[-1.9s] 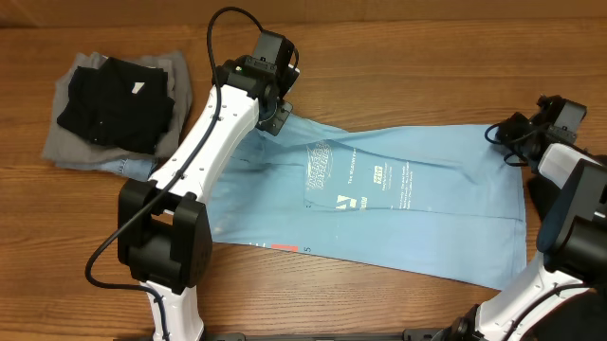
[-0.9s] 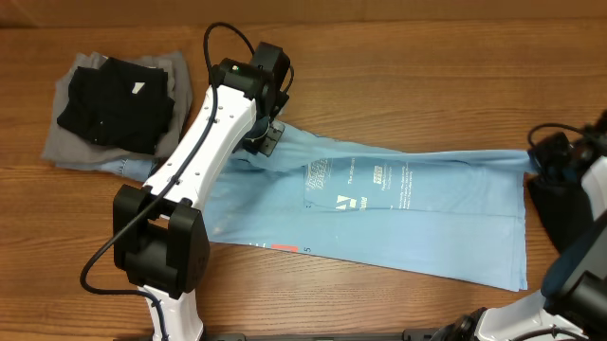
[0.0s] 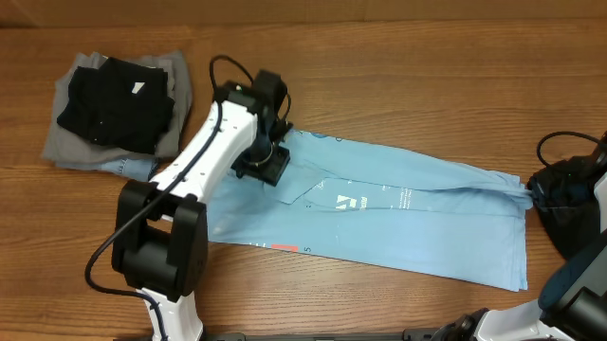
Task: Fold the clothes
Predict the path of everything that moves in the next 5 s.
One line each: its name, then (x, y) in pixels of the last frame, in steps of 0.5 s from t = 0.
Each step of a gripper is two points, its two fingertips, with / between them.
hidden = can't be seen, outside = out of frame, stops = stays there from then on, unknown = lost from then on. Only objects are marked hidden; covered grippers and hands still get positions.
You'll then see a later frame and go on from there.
robot's left gripper: (254, 174)/(276, 183) (264, 183)/(264, 183) (246, 167)/(246, 168) (237, 182)/(242, 184) (233, 178)/(247, 182) (221, 157)/(245, 160) (254, 220)/(277, 226) (254, 222)/(254, 222) (239, 223)/(240, 223) (231, 218)/(247, 220) (231, 218)/(247, 220)
robot's right gripper: (533, 196)/(533, 197) (532, 194)/(532, 194) (528, 204)/(528, 204) (531, 223)/(534, 226) (508, 193)/(522, 214) (509, 158)/(524, 177) (494, 174)/(515, 198) (508, 177)/(530, 207) (500, 204)/(521, 232) (511, 250)/(511, 251) (501, 220)/(501, 221)

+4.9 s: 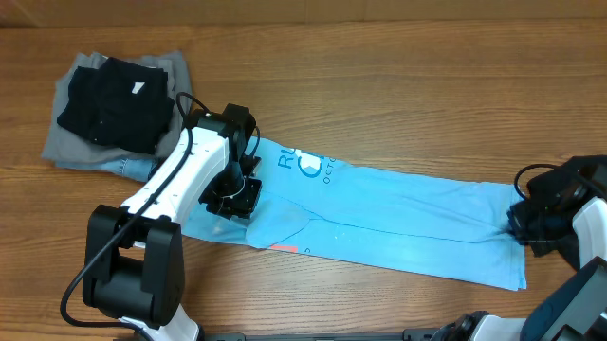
robot's left gripper: (231, 218)/(247, 220) (231, 218)/(248, 220) (229, 218)/(248, 221) (233, 203)/(265, 204) (277, 217)/(301, 232) (285, 221)/(298, 236) (286, 231)/(286, 231) (309, 207)/(310, 208) (267, 199)/(288, 216) (218, 202)/(239, 203) (237, 206)/(237, 206)
robot's right gripper: (506, 228)/(508, 230) (517, 243)/(519, 247) (534, 201)/(540, 214) (500, 174)/(511, 192) stops

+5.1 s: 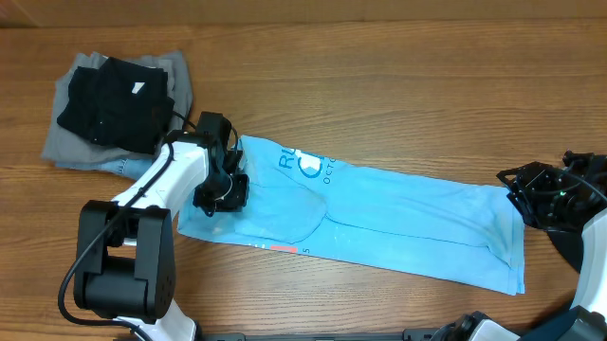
robot's left gripper: (232, 210)/(240, 210) (235, 213)/(240, 213) (228, 213)/(242, 213) (236, 217)/(237, 217) (221, 218)/(237, 217) (216, 146)/(234, 145) (237, 155)/(246, 154) (205, 125)/(216, 122) (220, 141)/(232, 138) (235, 143)/(235, 143) (219, 136)/(221, 136)
robot's right gripper: (498, 176)/(508, 194) (498, 176)/(508, 194) (498, 176)/(508, 194) (498, 176)/(508, 194) (498, 175)/(509, 194) (498, 175)/(509, 193) (499, 174)/(509, 192) (503, 177)/(514, 196) (481, 172)/(493, 189) (485, 178)/(498, 196) (484, 179)/(496, 197)

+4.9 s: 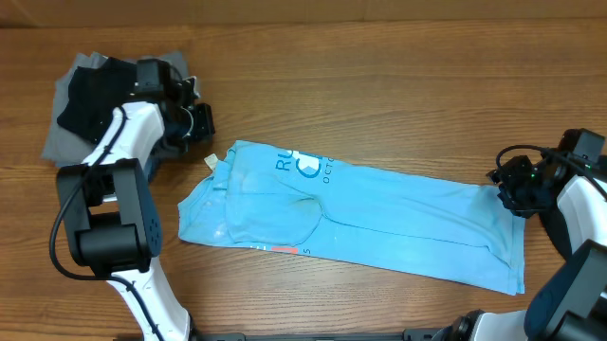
light blue t-shirt: (351, 215) (351, 215) (351, 215) (351, 215) (351, 214) (351, 213) (358, 212) (370, 210) (363, 205) (342, 191) (318, 178)
robot's left gripper: (214, 131)/(214, 131) (246, 150)/(252, 150) (217, 156)/(234, 152) (241, 159)/(244, 158) (237, 144)/(241, 143) (232, 147)/(237, 146) (232, 147)/(237, 146) (232, 144)/(244, 141) (265, 145)/(272, 144) (209, 109)/(220, 104) (223, 94)/(239, 88)
robot's right gripper: (487, 176)/(498, 194) (481, 184)/(493, 203) (482, 186)/(495, 205) (482, 195)/(488, 203) (484, 194)/(487, 198) (494, 182)/(505, 198) (517, 200)/(518, 200) (531, 194)/(536, 206) (532, 178)/(538, 195) (511, 168)/(520, 184) (474, 186)/(476, 188)

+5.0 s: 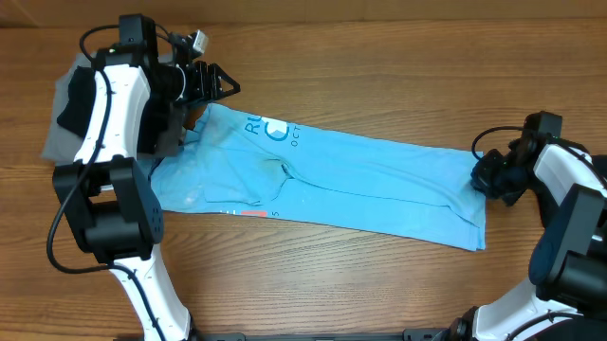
light blue t-shirt: (318, 178) (325, 178) (332, 177) (334, 177) (334, 177) (334, 177) (334, 177) (340, 175) (346, 171) (339, 171) (332, 171)
robot's left gripper: (223, 94)/(239, 88) (239, 141)/(260, 141) (214, 182)/(218, 182) (192, 185)/(205, 182) (188, 155)/(220, 148) (138, 153)/(191, 144) (128, 154)/(184, 144) stops
robot's right gripper: (474, 186)/(476, 188) (482, 176)/(486, 182) (485, 193)/(491, 200) (485, 187)/(495, 199) (508, 166)/(533, 189) (491, 187)/(507, 201) (482, 190)/(491, 198) (482, 195)/(482, 196) (520, 166)/(520, 166) (462, 164)/(462, 164) (428, 159)/(429, 160)

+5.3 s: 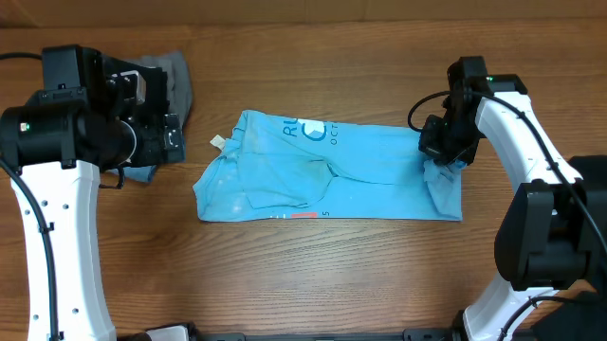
robot's right gripper: (427, 159)/(428, 159) (402, 162)/(403, 162) (393, 159)/(410, 166) (444, 150)/(446, 151) (394, 153)/(394, 153) (392, 144)/(393, 144) (401, 203)/(401, 203) (414, 156)/(424, 160) (440, 158)/(460, 170) (421, 168)/(429, 173) (450, 167)/(451, 168)

